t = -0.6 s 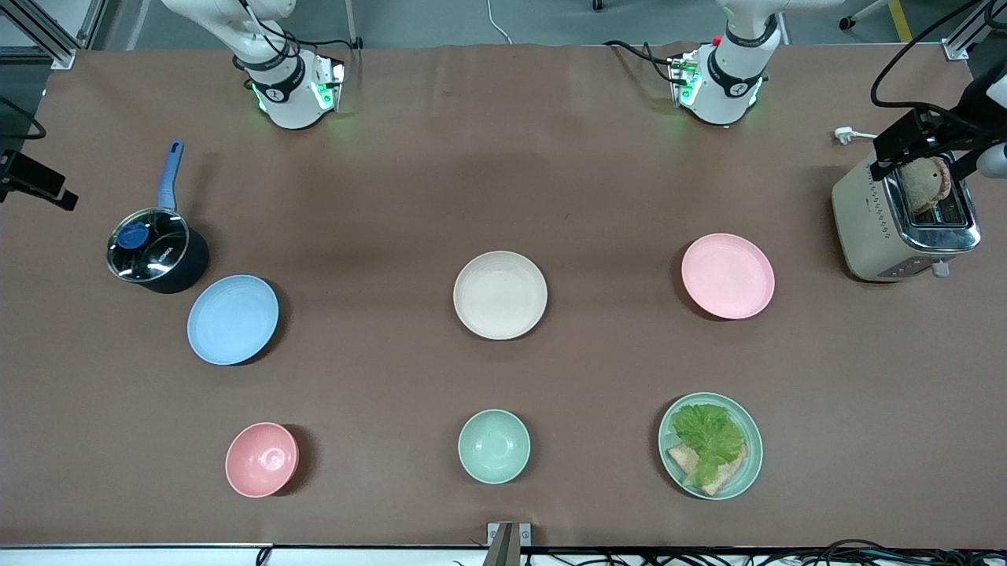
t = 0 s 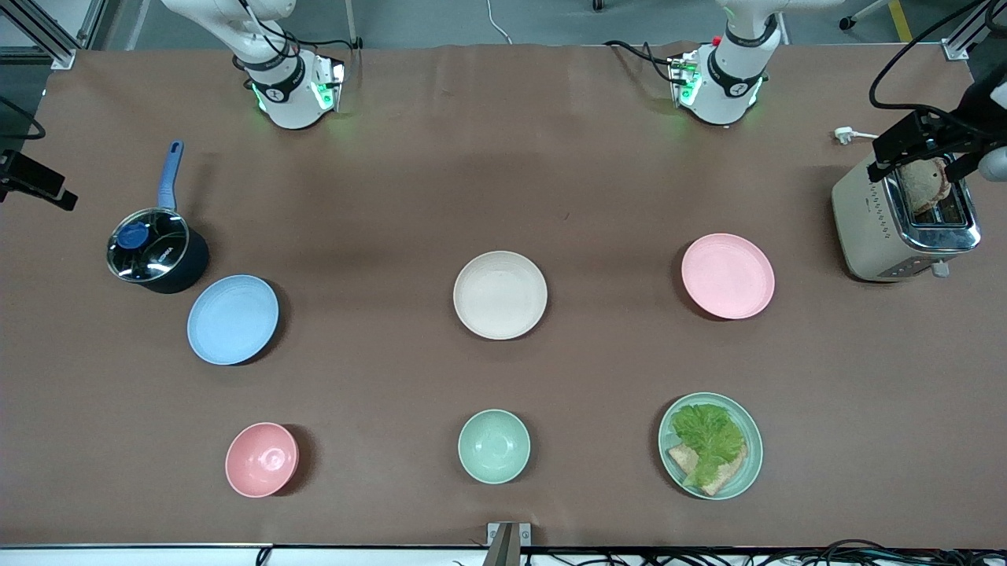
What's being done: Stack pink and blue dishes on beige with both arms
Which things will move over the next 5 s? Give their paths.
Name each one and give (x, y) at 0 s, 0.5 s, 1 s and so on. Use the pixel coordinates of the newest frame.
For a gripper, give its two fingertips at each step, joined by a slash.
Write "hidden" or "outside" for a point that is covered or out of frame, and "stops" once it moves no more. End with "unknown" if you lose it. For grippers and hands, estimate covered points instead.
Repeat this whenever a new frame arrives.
pink plate: (727, 275) (727, 275) (727, 275) (727, 275) (727, 276) (724, 285) (702, 292) (604, 290) (519, 297) (507, 298) (502, 296)
blue plate: (233, 319) (233, 319) (233, 319) (233, 319) (233, 319) (236, 320) (234, 320) (228, 314) (291, 302) (358, 294) (408, 287)
robot's left gripper: (873, 177)/(944, 177) (863, 228)/(923, 226) (809, 274)/(855, 275) (776, 277)/(812, 279) (758, 279)/(785, 281) (761, 283)/(771, 284) (758, 297)/(760, 298) (642, 287)/(644, 287) (561, 287)/(563, 287) (538, 285)/(547, 283) (554, 278)/(594, 271)
robot's right gripper: (8, 196)/(72, 204) (38, 242)/(97, 249) (119, 313)/(159, 315) (163, 324)/(194, 323) (187, 321)/(207, 321) (194, 320)/(206, 321) (204, 317)/(206, 317) (167, 308)/(170, 309) (237, 287)/(240, 288) (317, 282)/(320, 282) (360, 276)/(363, 276)

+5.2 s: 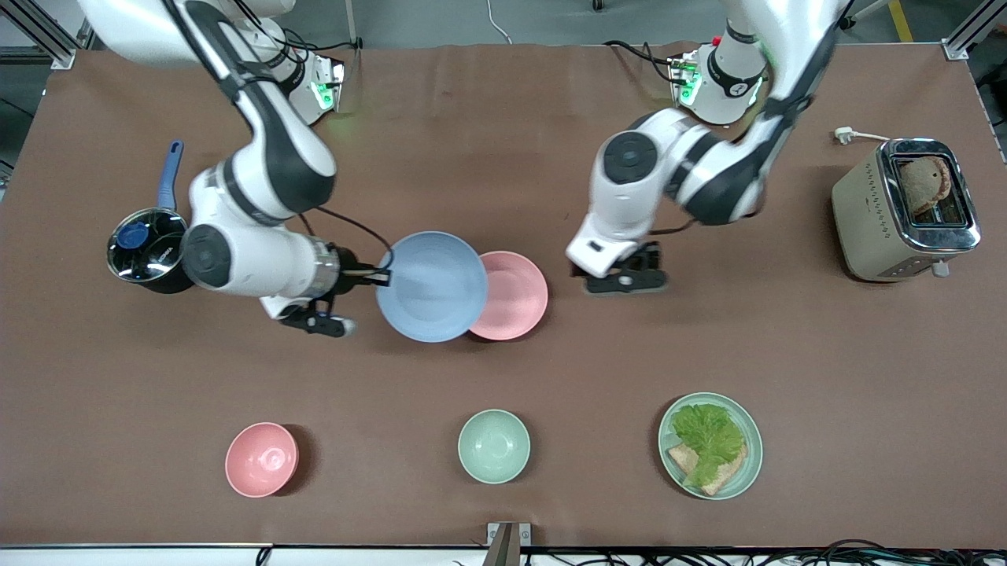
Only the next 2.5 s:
blue plate: (431, 286) (465, 288) (495, 290) stops
robot's left gripper: (587, 280)/(635, 276) (724, 280)/(782, 284) (856, 211)/(925, 213) (924, 173)/(1005, 175) (928, 172)/outside (920, 177)/(998, 176)
robot's right gripper: (386, 276)/(389, 277) (454, 276)/(457, 277) (452, 276)/(457, 277) (426, 271)/(459, 277) (249, 257)/(298, 273) (59, 221)/(119, 235)

